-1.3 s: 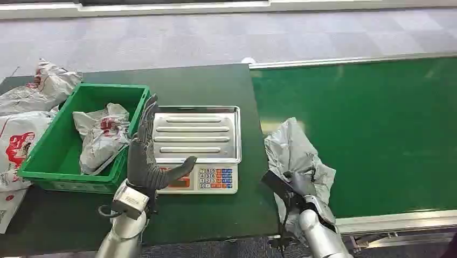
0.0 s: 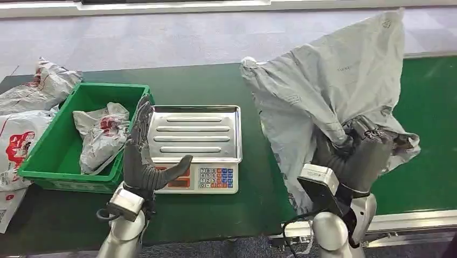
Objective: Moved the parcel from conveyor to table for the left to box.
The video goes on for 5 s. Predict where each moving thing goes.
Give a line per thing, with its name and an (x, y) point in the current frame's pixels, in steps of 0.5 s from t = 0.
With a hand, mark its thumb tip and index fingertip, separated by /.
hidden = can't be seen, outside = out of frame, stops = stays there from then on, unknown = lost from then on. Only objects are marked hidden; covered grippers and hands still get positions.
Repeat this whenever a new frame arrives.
grey plastic mailer parcel: (330, 107) (218, 108) (190, 121) (198, 133) (202, 136) (203, 136) (209, 137) (211, 138) (216, 144) (204, 128) (171, 102)
left robot hand: (189, 158)/(148, 98) (137, 128)/(60, 90) (124, 122)/(35, 90) (127, 121)/(37, 89) (132, 123)/(44, 89) (176, 126)/(122, 78) (211, 150)/(209, 115) (221, 158)/(226, 138) (218, 155)/(217, 138) (193, 130)/(189, 112) (154, 110)/(144, 95)
right robot hand: (329, 138)/(351, 126) (227, 100)/(234, 86) (198, 100)/(199, 86) (192, 102)/(200, 71) (198, 89)/(211, 60) (339, 76)/(403, 44) (421, 82)/(456, 85) (429, 79)/(456, 88) (401, 75)/(456, 71) (383, 74)/(456, 63) (374, 73)/(456, 58)

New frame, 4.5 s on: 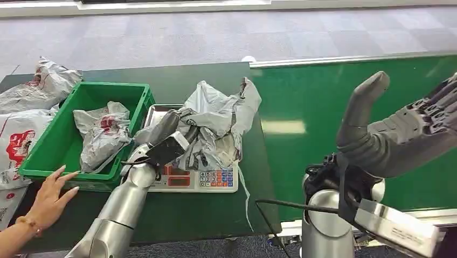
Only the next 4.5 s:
grey plastic mailer parcel: (204, 128) (171, 102) (142, 81) (116, 72) (76, 80) (98, 115) (111, 124) (119, 126) stops
left robot hand: (193, 130)/(189, 112) (154, 110)/(144, 95) (119, 96)/(104, 84) (87, 95)/(69, 83) (54, 95)/(32, 81) (102, 108)/(86, 97) (141, 121)/(120, 91) (136, 120)/(97, 78) (94, 124)/(23, 87) (132, 174)/(72, 110)
right robot hand: (383, 74)/(456, 63) (374, 73)/(456, 58) (364, 73)/(456, 52) (352, 73)/(456, 43) (342, 71)/(452, 35) (339, 68)/(447, 32) (332, 66)/(436, 30) (326, 67)/(425, 30) (322, 68)/(414, 31) (311, 84)/(385, 50)

